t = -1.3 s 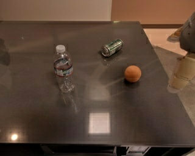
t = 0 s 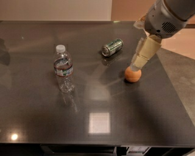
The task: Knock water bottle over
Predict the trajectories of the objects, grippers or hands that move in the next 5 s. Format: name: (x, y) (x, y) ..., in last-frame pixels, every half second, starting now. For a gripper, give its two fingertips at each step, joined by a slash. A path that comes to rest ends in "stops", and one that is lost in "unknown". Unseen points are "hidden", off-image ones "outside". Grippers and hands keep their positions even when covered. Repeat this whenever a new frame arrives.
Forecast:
clear plastic water bottle: (64, 69) (64, 69) (64, 69) (64, 69) (64, 69) (64, 69) (64, 69) (64, 69) (65, 69) (72, 62) (77, 58)
robot gripper: (134, 69)/(134, 25) (116, 68)/(118, 25) (99, 67)/(102, 24) (84, 68)/(88, 25) (76, 72)/(78, 30) (69, 77)/(69, 34) (63, 79)/(63, 40) (59, 76)/(60, 50) (59, 72)/(62, 55) (65, 66)/(68, 49) (72, 63)/(73, 47)

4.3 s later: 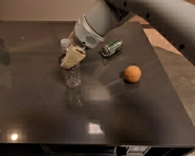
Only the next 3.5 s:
clear plastic water bottle: (70, 64) (75, 59) (77, 60) (77, 63) (77, 67) (77, 69) (77, 75) (77, 80)
robot gripper: (63, 66)/(66, 50) (70, 64)/(71, 48) (73, 66)/(73, 50) (73, 71)/(73, 55) (74, 75)/(73, 59) (74, 78)/(73, 62) (77, 87)/(71, 62) (81, 94)/(70, 60)

